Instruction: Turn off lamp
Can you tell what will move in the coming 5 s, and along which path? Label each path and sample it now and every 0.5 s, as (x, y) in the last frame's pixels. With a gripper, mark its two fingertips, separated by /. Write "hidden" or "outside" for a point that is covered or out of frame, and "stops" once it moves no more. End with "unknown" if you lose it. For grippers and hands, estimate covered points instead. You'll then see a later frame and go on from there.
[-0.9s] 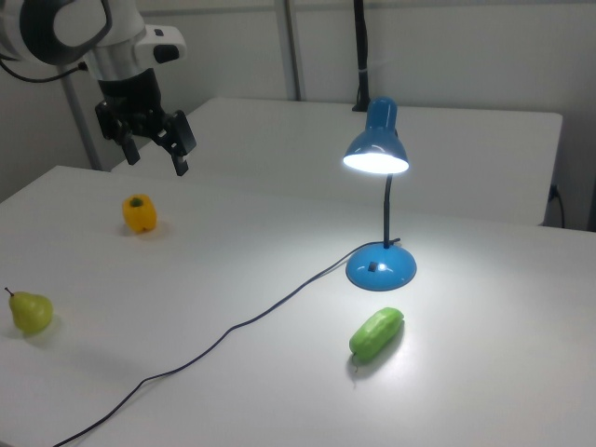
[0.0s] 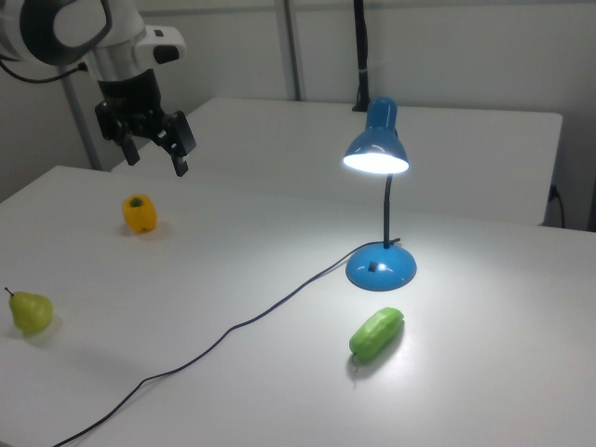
gripper: (182, 173)/(138, 164) (180, 175)/(143, 167) (167, 176)/(157, 174) (162, 175)/(162, 175) (166, 188)/(166, 188) (192, 233)/(191, 233) (257, 251)/(256, 251) (310, 242)/(309, 242) (350, 245)/(349, 245) (365, 254)/(365, 254) (374, 265)/(373, 265)

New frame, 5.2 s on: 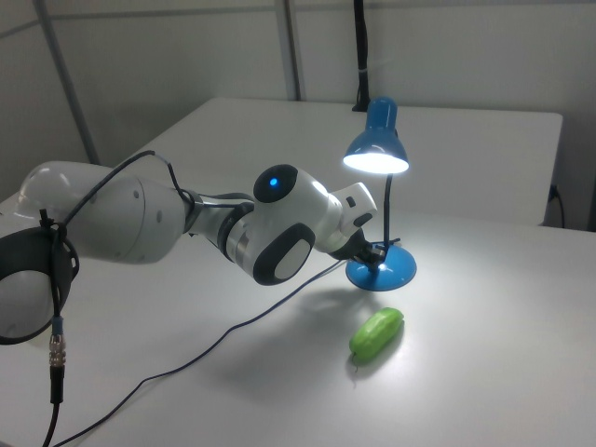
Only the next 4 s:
gripper: (376, 266)/(376, 266) (377, 267)/(377, 267) (377, 268)/(376, 267) (376, 270)/(375, 270) (358, 283)/(358, 283) (296, 281)/(293, 280) (260, 274)/(220, 261) (217, 231)/(176, 209) (159, 191)/(123, 175)

